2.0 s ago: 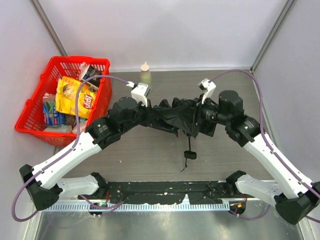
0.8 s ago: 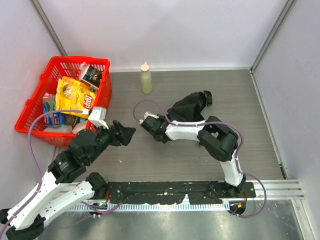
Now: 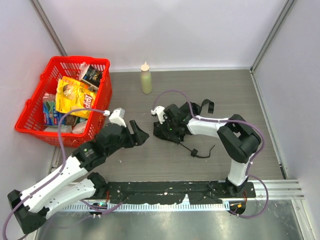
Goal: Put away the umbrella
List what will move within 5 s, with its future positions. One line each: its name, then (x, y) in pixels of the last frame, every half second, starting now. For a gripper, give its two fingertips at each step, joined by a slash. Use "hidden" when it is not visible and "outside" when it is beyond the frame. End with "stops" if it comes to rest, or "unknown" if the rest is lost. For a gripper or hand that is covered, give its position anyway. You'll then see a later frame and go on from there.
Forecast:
black folding umbrella: (176, 122) (180, 129) (183, 128) (184, 125) (185, 123) (183, 121) (184, 120) (188, 115) (220, 84) (201, 92) (182, 114)
robot's left gripper: (137, 136)/(148, 134) (152, 134)/(163, 130) (162, 132)/(169, 128) (148, 121)/(161, 123) (158, 125)/(164, 127) (152, 134)/(157, 135) (152, 118)/(160, 118) (163, 112)/(163, 112) (143, 115)/(153, 112) (137, 125)/(147, 122) (130, 137)/(139, 130)
robot's right gripper: (162, 137)/(165, 134) (170, 136)/(172, 134) (170, 131)/(173, 129) (173, 125)/(176, 123) (174, 122)/(176, 120) (176, 117)/(179, 115) (178, 118)/(180, 116) (180, 113)/(182, 111) (199, 78)/(203, 75) (195, 88)/(197, 84) (171, 133)/(171, 130)

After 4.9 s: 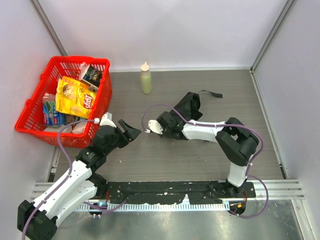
black folding umbrella: (183, 113) (172, 119) (177, 118) (177, 118) (177, 118) (177, 118) (177, 119) (177, 122) (177, 124) (176, 126) (176, 127)
robot's left gripper: (131, 136)/(139, 130) (137, 134)/(143, 124) (147, 128)/(149, 117) (139, 138)/(145, 128) (150, 132)/(156, 121) (159, 129)/(163, 119) (161, 125)/(162, 123) (160, 130)/(162, 127) (158, 133)/(160, 129) (154, 134)/(156, 130) (153, 136)/(160, 124)
robot's right gripper: (172, 133)/(173, 129) (161, 137)/(162, 133) (164, 133)/(166, 130) (164, 132)/(165, 129) (164, 132)/(165, 129) (163, 132)/(165, 129) (164, 133)/(165, 130) (162, 139)/(170, 129) (160, 142)/(168, 132) (160, 138)/(162, 136) (161, 136)/(163, 135)

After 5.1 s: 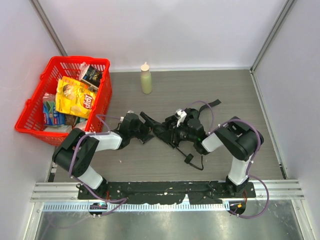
black folding umbrella: (175, 127) (176, 128) (176, 128) (174, 131) (173, 132) (170, 132) (169, 132) stops
robot's left gripper: (153, 136)/(160, 124) (163, 132)/(165, 128) (162, 133)/(165, 129) (158, 139)/(161, 135) (158, 138)/(161, 134) (155, 139)/(163, 127) (159, 133)/(161, 131) (158, 135)/(161, 131) (156, 138)/(159, 134) (155, 139)/(162, 130) (157, 138)/(163, 130)
robot's right gripper: (161, 136)/(163, 135) (162, 134)/(163, 134) (158, 136)/(166, 134) (158, 147)/(168, 138) (162, 141)/(167, 138) (158, 138)/(163, 135) (158, 139)/(161, 136) (159, 140)/(170, 133) (159, 144)/(169, 134) (161, 139)/(164, 137) (157, 138)/(160, 136)

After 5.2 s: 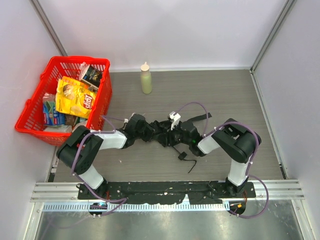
black folding umbrella: (166, 133) (165, 134) (164, 135) (163, 137) (163, 137) (163, 139) (163, 139) (163, 137) (163, 136) (163, 134) (163, 133)
robot's left gripper: (159, 136)/(160, 134) (158, 136)/(160, 133) (157, 138)/(159, 135) (155, 140)/(157, 137) (154, 141)/(157, 138) (153, 142)/(156, 139) (152, 143)/(154, 140) (152, 142)/(154, 139) (153, 141)/(155, 138) (151, 141)/(158, 132) (152, 139)/(159, 130)
robot's right gripper: (156, 139)/(160, 136) (164, 133)/(175, 132) (185, 122)/(194, 130) (194, 120)/(194, 120) (204, 127)/(204, 127) (194, 112)/(198, 112) (195, 117)/(203, 117) (156, 147)/(164, 139) (156, 143)/(160, 140) (155, 140)/(159, 138) (154, 138)/(157, 137)

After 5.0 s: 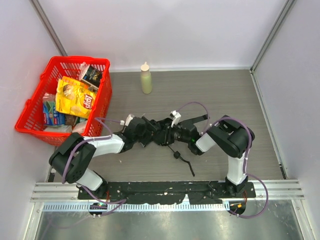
robot's left gripper: (152, 140)/(159, 130) (156, 137)/(159, 132) (157, 136)/(160, 132) (157, 135)/(160, 130) (156, 136)/(162, 128) (157, 133)/(159, 130) (158, 132)/(160, 130) (158, 133)/(161, 130) (158, 133)/(161, 130) (154, 136)/(162, 127) (155, 135)/(160, 130)
robot's right gripper: (154, 139)/(157, 137) (155, 139)/(162, 137) (157, 144)/(168, 135) (161, 137)/(165, 134) (160, 138)/(164, 136) (158, 138)/(161, 137) (158, 141)/(168, 138) (156, 142)/(166, 133) (163, 134)/(166, 132) (159, 135)/(163, 133) (157, 137)/(161, 136)

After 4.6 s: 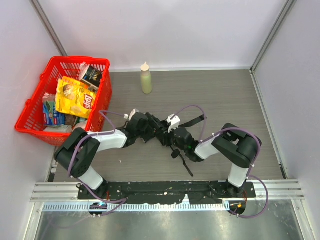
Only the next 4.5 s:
robot's left gripper: (153, 136)/(162, 126) (156, 135)/(160, 130) (158, 134)/(162, 129) (158, 133)/(162, 129) (156, 132)/(159, 128) (145, 143)/(155, 134) (139, 136)/(148, 125) (148, 112)/(155, 104) (165, 114)/(166, 113) (160, 125)/(162, 124)
robot's right gripper: (158, 136)/(163, 134) (157, 137)/(160, 136) (159, 140)/(170, 135) (159, 139)/(170, 132) (159, 134)/(164, 131) (157, 138)/(162, 133) (161, 137)/(167, 132) stops

